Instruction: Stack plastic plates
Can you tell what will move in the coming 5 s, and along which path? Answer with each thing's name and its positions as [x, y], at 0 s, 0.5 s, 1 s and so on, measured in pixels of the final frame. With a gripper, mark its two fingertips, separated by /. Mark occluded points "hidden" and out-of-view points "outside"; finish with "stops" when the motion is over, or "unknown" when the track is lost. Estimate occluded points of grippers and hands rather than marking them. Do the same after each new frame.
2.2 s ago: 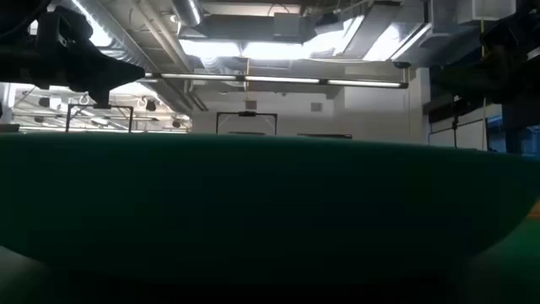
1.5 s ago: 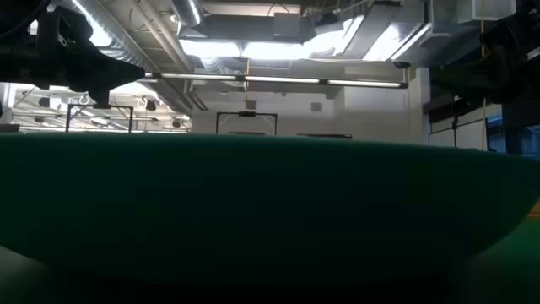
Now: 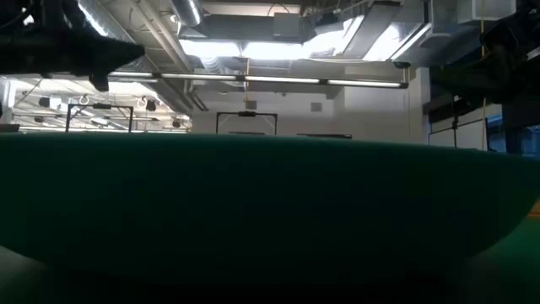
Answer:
dark green plate: [240, 207] [240, 207] [240, 207] [240, 207] [240, 207] [240, 207] [240, 207] [244, 206] [320, 203] [341, 88] [326, 84]
robot's left gripper: [144, 49]/[144, 49] [138, 25]/[138, 25] [133, 11]/[133, 11] [133, 11]/[133, 11] [132, 9]/[132, 9] [131, 7]/[131, 7] [129, 0]/outside stops
robot's right gripper: [439, 71]/[439, 71] [436, 64]/[436, 64] [413, 65]/[413, 65] [380, 33]/[379, 33] [333, 19]/[333, 19] [339, 107]/[337, 124] [333, 160]/[336, 174] [336, 174]/[339, 184] [334, 177]/[334, 178] [324, 113]/[324, 113] [302, 92]/[302, 92]

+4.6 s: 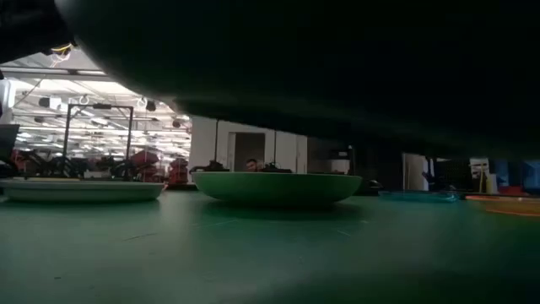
dark green plate: [346, 55] [319, 95] [291, 135] [275, 165] [275, 177] stops
robot's left gripper: [130, 3]/[130, 3] [130, 4]/[130, 4] [130, 4]/[130, 4] [130, 4]/[130, 4] [136, 13]/[136, 13] [158, 29]/[158, 29] [163, 29]/[163, 28] [154, 53]/[144, 41] [90, 80]/[73, 64] outside outside
robot's right gripper: [319, 100]/[319, 100] [298, 96]/[298, 96] [302, 127]/[302, 128] [305, 161]/[305, 161] [299, 131]/[304, 138] [290, 90]/[289, 98] [294, 29]/[287, 43] [292, 50]/[287, 59] [287, 51]/[284, 59] [285, 47]/[282, 55] [286, 54]/[284, 61]

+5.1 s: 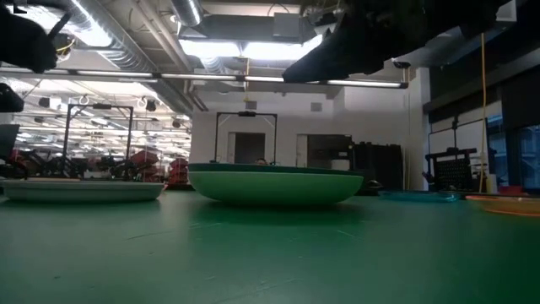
pink plate: hidden hidden hidden hidden [1, 171] [77, 145] [171, 112] [239, 99] [267, 115] [269, 147] [270, 171]
robot's left gripper: outside outside outside outside outside [73, 103]/[72, 102] [176, 70]/[175, 70] [224, 67]/[224, 66] [236, 93]/[237, 92] [240, 132]/[240, 132] [240, 133]/[242, 135]
robot's right gripper: [288, 58]/[285, 64] [288, 59]/[285, 65] [288, 59]/[285, 65] [289, 61]/[286, 67] [290, 51]/[287, 61] [310, 60]/[305, 71] [314, 55]/[310, 66] [342, 77]/[344, 79] [372, 104]/[377, 100] stops

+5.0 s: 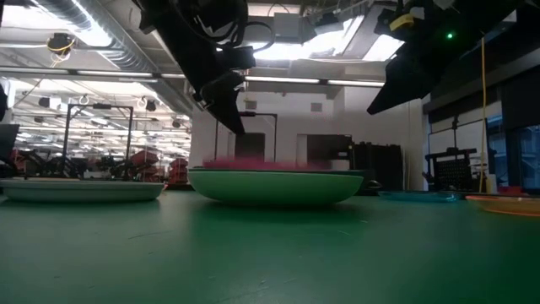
pale gray-green plate: [81, 190] [81, 190] [81, 190] [81, 190] [82, 190] [82, 190] [94, 190] [100, 189] [106, 183] [118, 163] [152, 126]
robot's left gripper: [240, 133]/[242, 135] [237, 96]/[239, 96] [189, 77]/[187, 74] [127, 127]/[119, 126] [73, 176]/[60, 176] [71, 195]/[61, 196] [73, 194]/[72, 194] [78, 192]/[77, 193] [88, 178]/[87, 178] [90, 163]/[89, 163] [138, 101]/[137, 101]

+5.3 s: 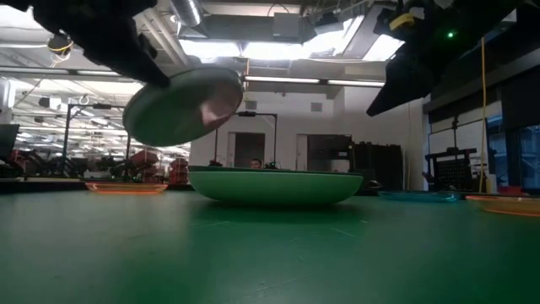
pale gray-green plate: [183, 106] [194, 104] [214, 96] [244, 99] [261, 123] [267, 151] [263, 171] hidden hidden hidden hidden
robot's left gripper: [169, 84]/[168, 83] [181, 78]/[181, 78] [202, 77]/[202, 77] [233, 79]/[232, 78] [265, 93]/[265, 93] [261, 138]/[260, 138] [255, 142]/[254, 142] [237, 105]/[234, 104] [213, 103]/[208, 101] [215, 107]/[211, 106] [214, 110]/[210, 108]
robot's right gripper: [371, 105]/[376, 102] [370, 104]/[375, 101] [370, 104]/[375, 101] [372, 101]/[377, 97] [389, 80]/[393, 78] [391, 73]/[395, 72] [392, 77]/[395, 76] [397, 82]/[398, 85] [418, 126]/[416, 129] [501, 169]/[494, 173] [531, 198]/[529, 198]

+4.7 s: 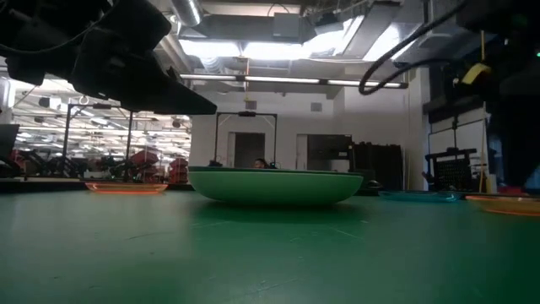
translucent yellow-orange plate: [519, 206] [519, 206] [518, 206] [513, 206] [501, 203] [476, 195] [453, 182] [441, 152] [411, 125] [336, 129] [291, 132]
robot's right gripper: [524, 178]/[521, 180] [534, 199]/[532, 199] outside [537, 207]/[532, 207] [533, 211]/[531, 211] [512, 201]/[512, 201] [480, 161]/[480, 161] [472, 117]/[472, 117] [457, 23]/[457, 23] [359, 44]/[359, 44] [294, 122]/[294, 122]

